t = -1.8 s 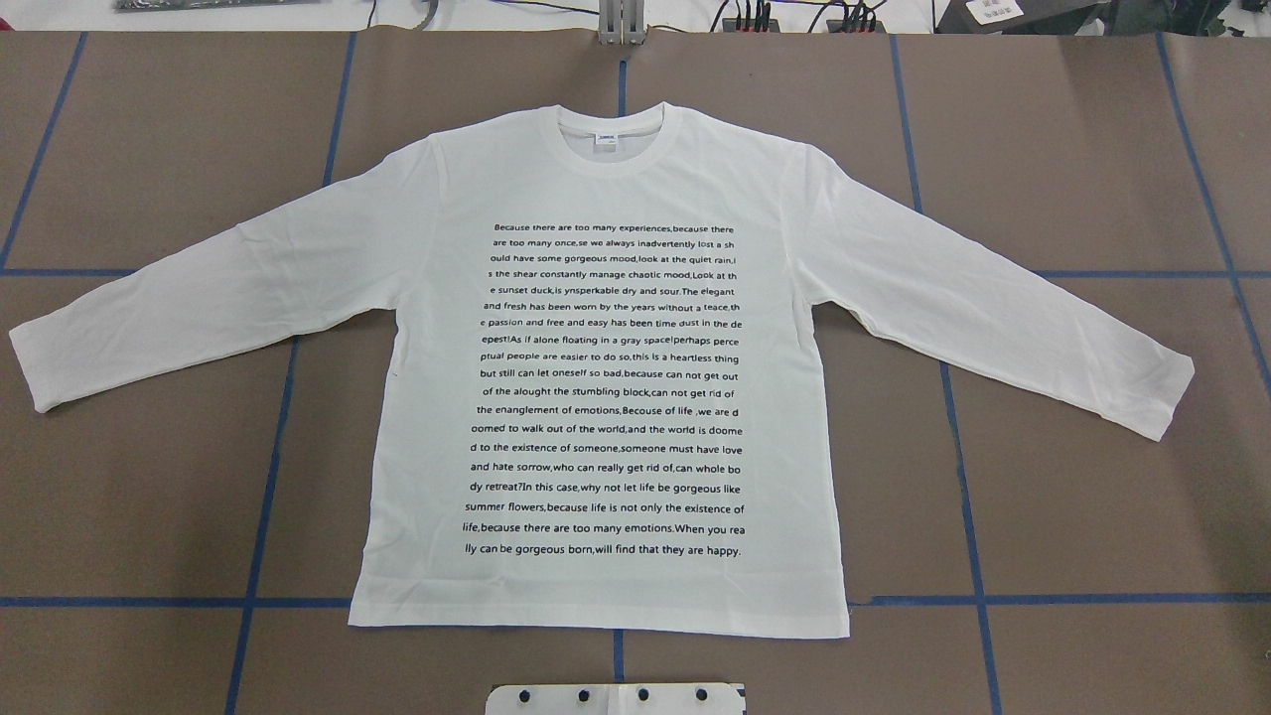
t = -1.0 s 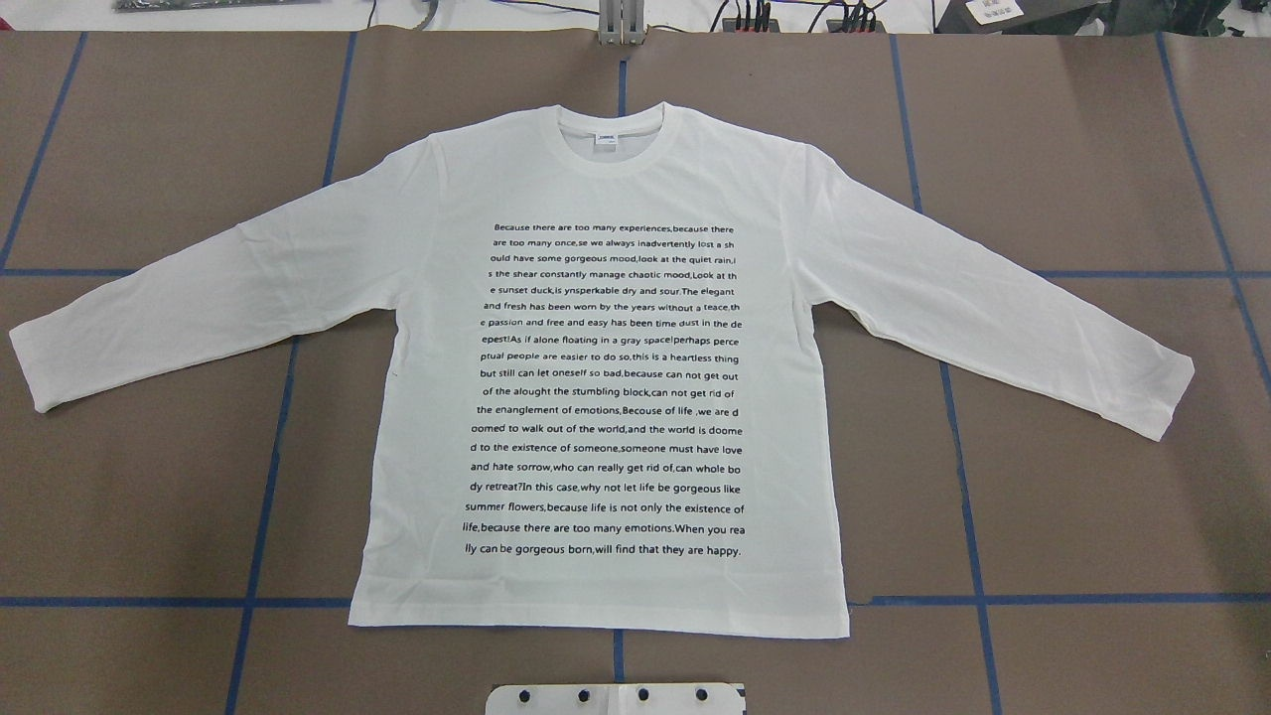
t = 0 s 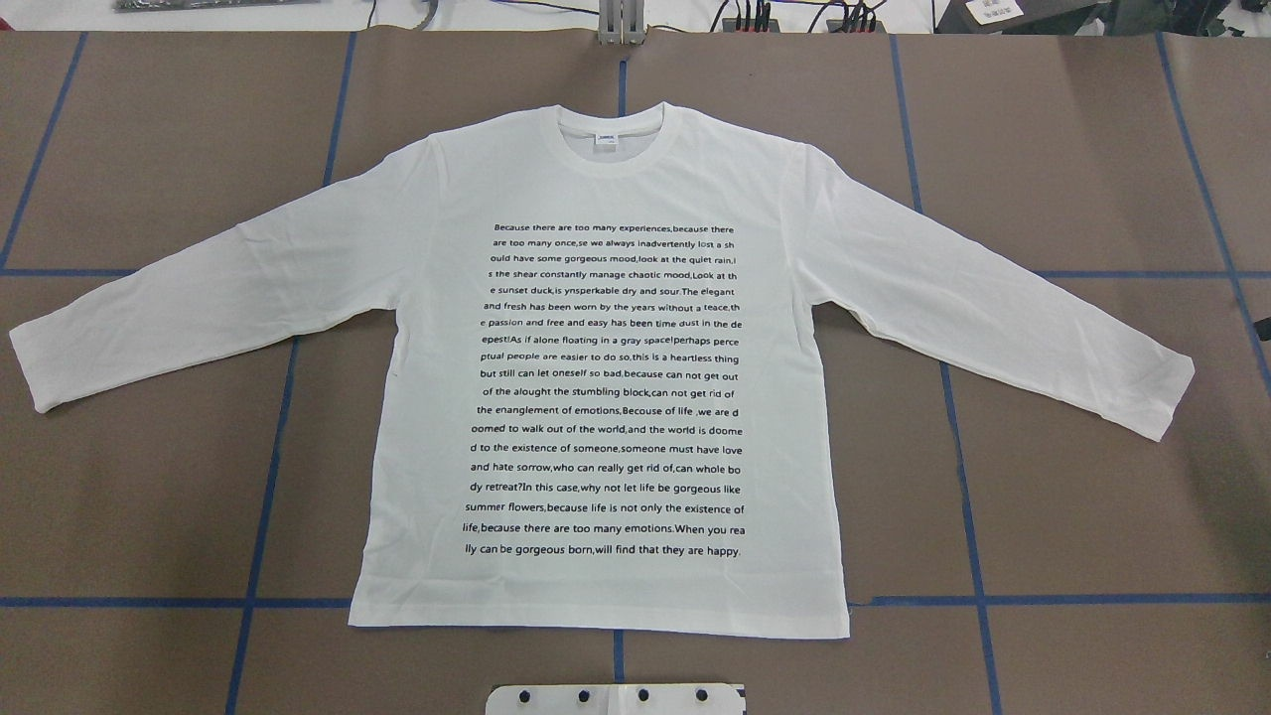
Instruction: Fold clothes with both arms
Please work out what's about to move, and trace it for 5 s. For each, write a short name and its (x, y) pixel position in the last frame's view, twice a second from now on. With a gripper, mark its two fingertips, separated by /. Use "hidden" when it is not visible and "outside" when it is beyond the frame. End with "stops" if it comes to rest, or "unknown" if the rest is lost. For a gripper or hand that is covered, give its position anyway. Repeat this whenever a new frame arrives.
white long-sleeve printed shirt: (600, 360) (600, 360) (600, 360) (600, 360) (601, 360) (602, 360) (600, 359) (586, 357) (559, 359) (545, 361) (543, 363)
robot's right gripper: (1255, 333)/outside (1188, 351)/(1245, 344) (1164, 373)/(1219, 369) (1157, 374)/(1208, 371) (1163, 377)/(1198, 375) (1178, 376)/(1179, 376) (1130, 332)/(1131, 333) (901, 281)/(903, 282) (639, 254)/(640, 255) (460, 250)/(461, 251) (421, 255)/(422, 256)

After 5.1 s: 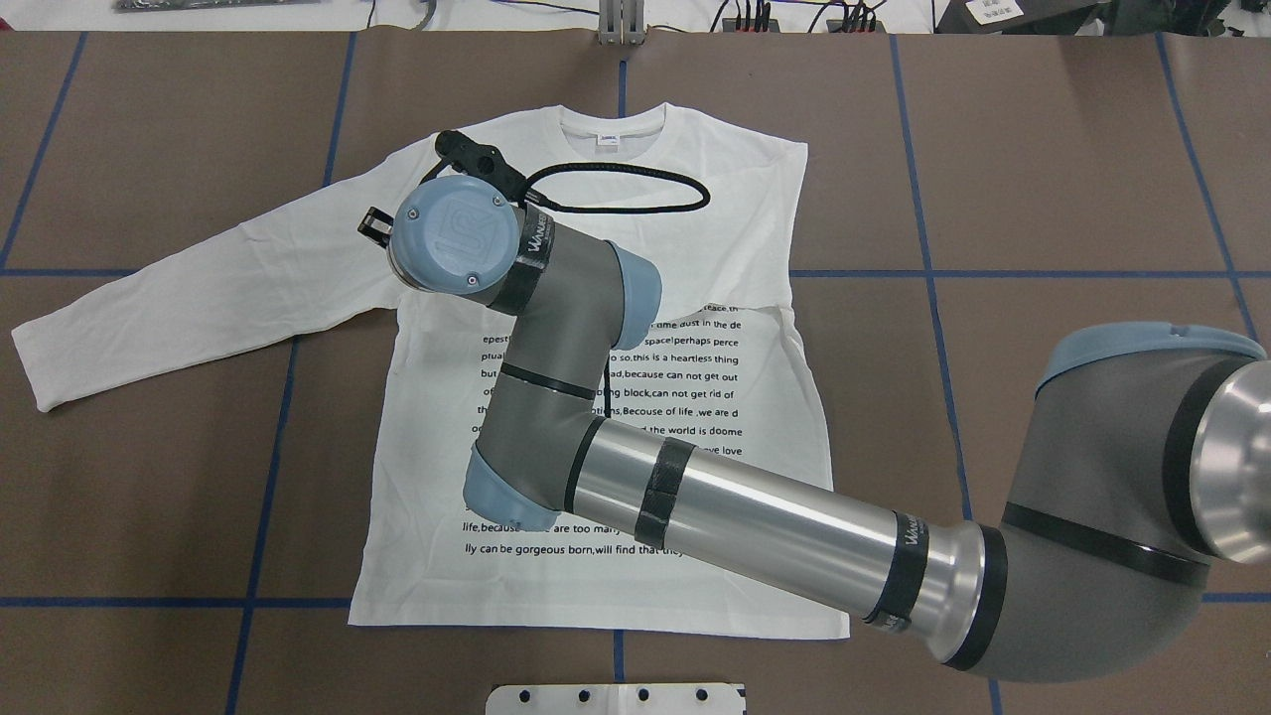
robot's left gripper: outside outside outside outside outside/(31, 303) outside/(39, 308) outside/(34, 318) outside/(31, 327) outside/(37, 332) (10, 333)/(27, 335) (21, 332)/(21, 332)
robot's right gripper: (417, 258)/(418, 259) (402, 263)/(406, 265) (374, 244)/(430, 276) (464, 231)/(536, 275) (691, 244)/(760, 282) (779, 252)/(849, 287) (788, 254)/(857, 289) stops

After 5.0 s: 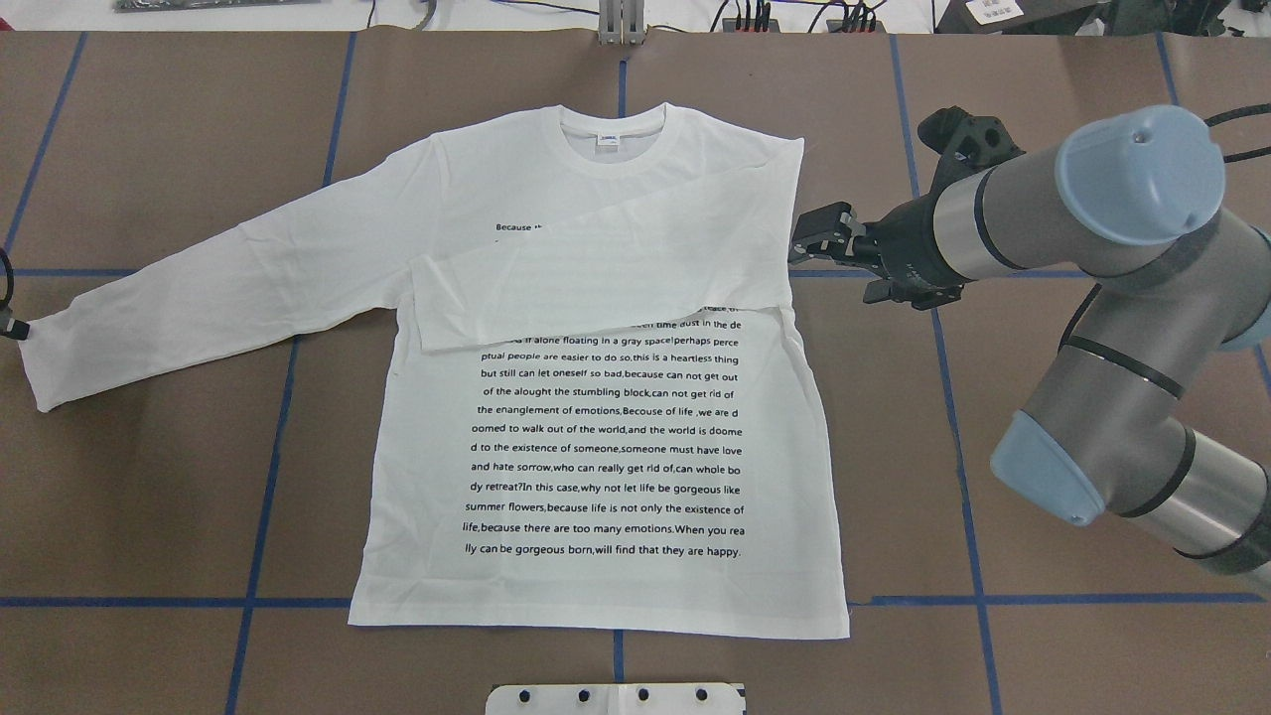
white long-sleeve printed shirt: (542, 363) (547, 363) (562, 366) (583, 371) (599, 378) (606, 383) stops
robot's left gripper: (20, 332)/(20, 332) (45, 315)/(45, 315) (141, 243)/(141, 243) (391, 207)/(392, 207) (628, 236)/(629, 236) (751, 291)/(751, 291) (787, 324)/(787, 323) (804, 327)/(805, 327) (790, 335)/(831, 313) (683, 334)/(735, 314) (552, 305)/(605, 298)
robot's right gripper: (794, 256)/(862, 292) (797, 260)/(866, 296) (830, 280)/(899, 315) (899, 295)/(970, 321) (954, 300)/(1027, 320) (1013, 313)/(1083, 332) (1025, 316)/(1094, 336) (1026, 317)/(1096, 337) (1019, 315)/(1088, 336) (901, 349)/(964, 386) (813, 462)/(873, 504)

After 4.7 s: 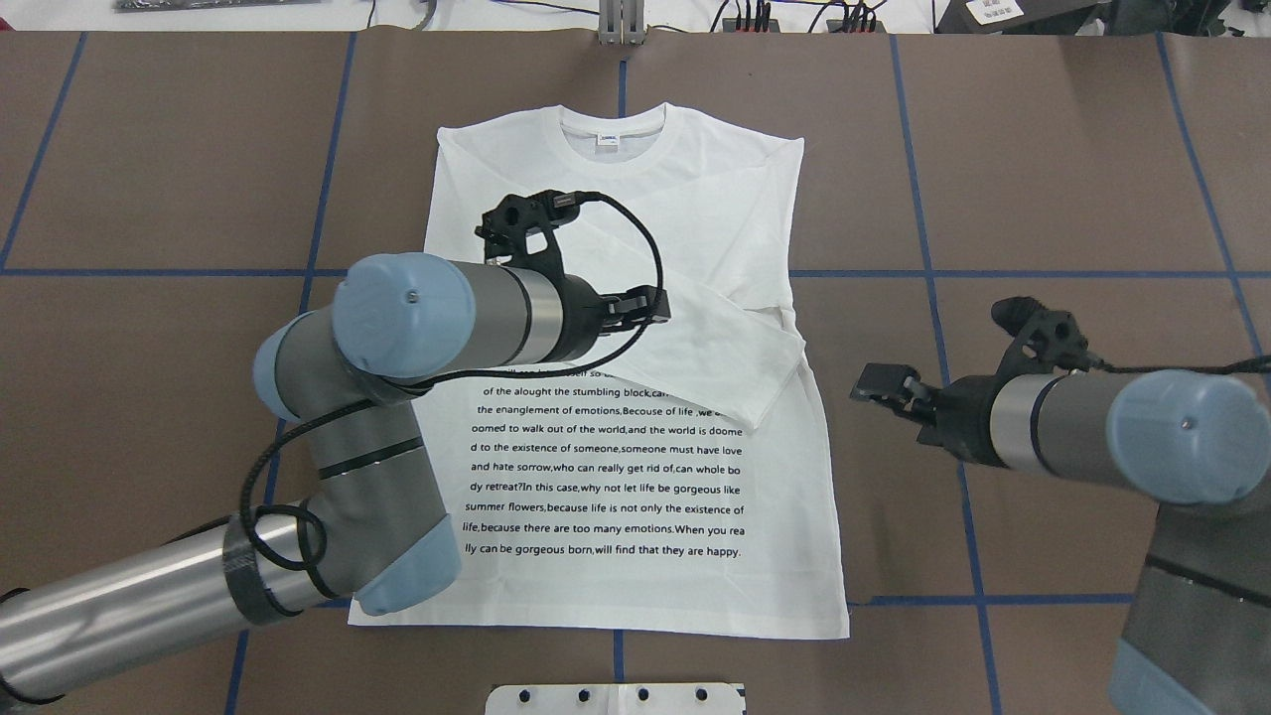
robot's left gripper: (622, 328)/(675, 314) (536, 298)/(589, 292) (529, 298)/(582, 292) (528, 300)/(582, 293) (528, 302)/(582, 293) (529, 304)/(584, 295) (513, 311)/(568, 300) (440, 433)/(492, 415) (383, 532)/(433, 513) (360, 581)/(406, 562) (348, 619)/(397, 597)
robot's right gripper: (857, 389)/(919, 428) (794, 493)/(855, 538) (779, 562)/(841, 609) (794, 593)/(853, 634) (809, 611)/(844, 635) (831, 625)/(831, 625) (833, 628)/(833, 628) (832, 627)/(832, 628) (832, 627)/(833, 627) (831, 630)/(832, 630) (829, 637)/(830, 638)

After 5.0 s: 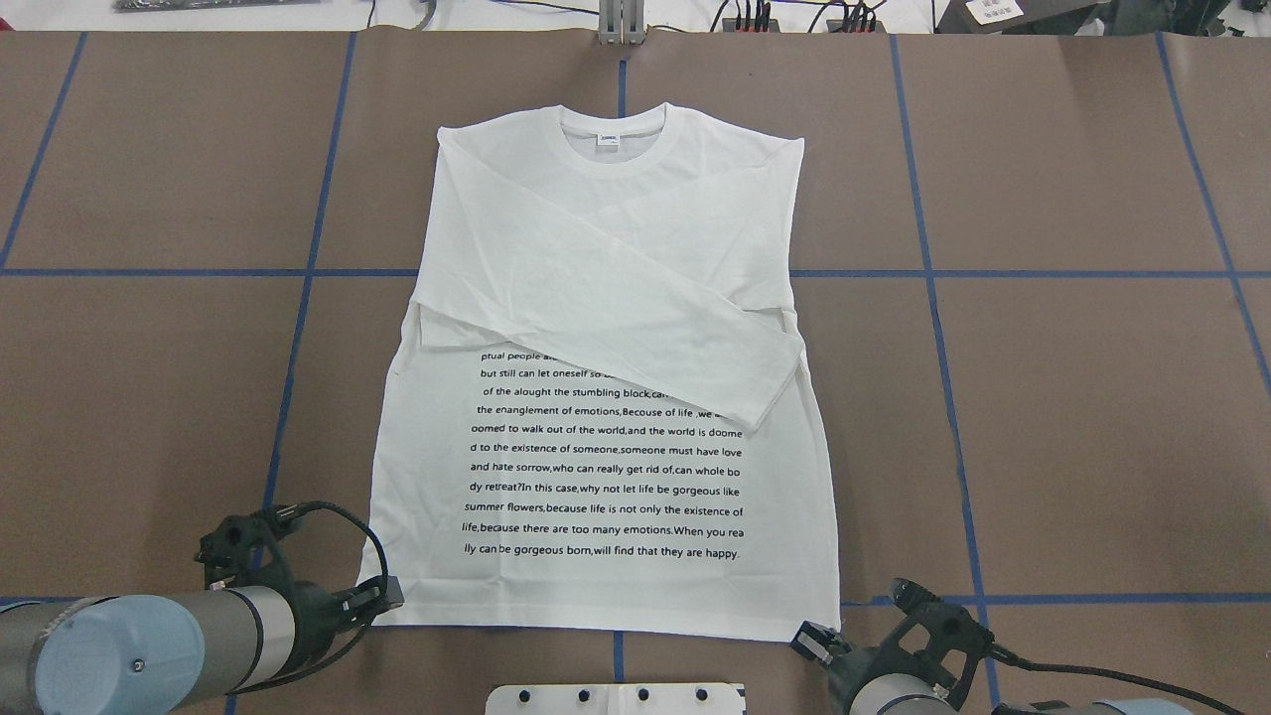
white long-sleeve printed shirt: (608, 387) (608, 389) (608, 390) (608, 391) (615, 401) (621, 418) (622, 416) (619, 368) (619, 315) (619, 286) (618, 272)
robot's left gripper: (350, 617)/(398, 595) (341, 630)/(391, 608) (346, 627)/(384, 611) (367, 618)/(368, 618) (386, 624)/(388, 624) (403, 677)/(404, 676) (409, 661)/(410, 661) (415, 494)/(417, 494) (410, 329)/(412, 329) (406, 223)/(408, 222) (414, 185)/(415, 185)
robot's right gripper: (830, 637)/(830, 637) (829, 642)/(829, 642) (828, 644)/(828, 645) (828, 646)/(828, 646) (835, 647)/(836, 647) (871, 655)/(872, 656) (873, 626)/(873, 627) (849, 511)/(849, 512) (842, 370)/(842, 370) (855, 260)/(855, 260) (829, 205)/(829, 205)

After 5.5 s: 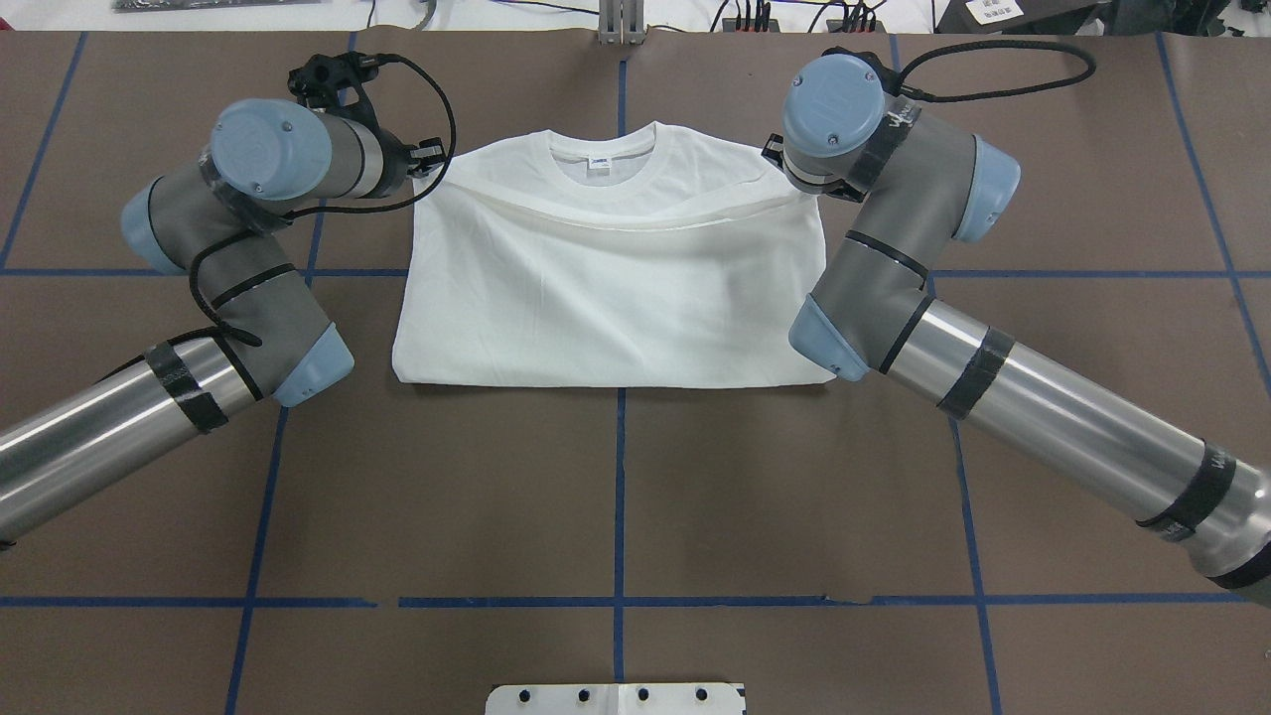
white long-sleeve printed shirt: (614, 262) (610, 255) (605, 243) (602, 225) stops
robot's left gripper: (421, 171)/(422, 171) (421, 161)/(423, 161) (415, 135)/(417, 134) (399, 103)/(401, 103) (400, 108)/(401, 108) (402, 119)/(407, 118) (403, 119)/(415, 116) (399, 114)/(421, 107) (397, 112)/(420, 105) (383, 120)/(405, 113) (379, 119)/(402, 112)
robot's right gripper: (811, 184)/(811, 184) (812, 182)/(813, 182) (814, 143)/(814, 143) (823, 119)/(823, 119) (808, 137)/(808, 137) (810, 146)/(810, 146) (806, 141)/(811, 144) (786, 129)/(823, 150) (824, 128)/(854, 147) (815, 171)/(847, 196) (781, 271)/(817, 305)

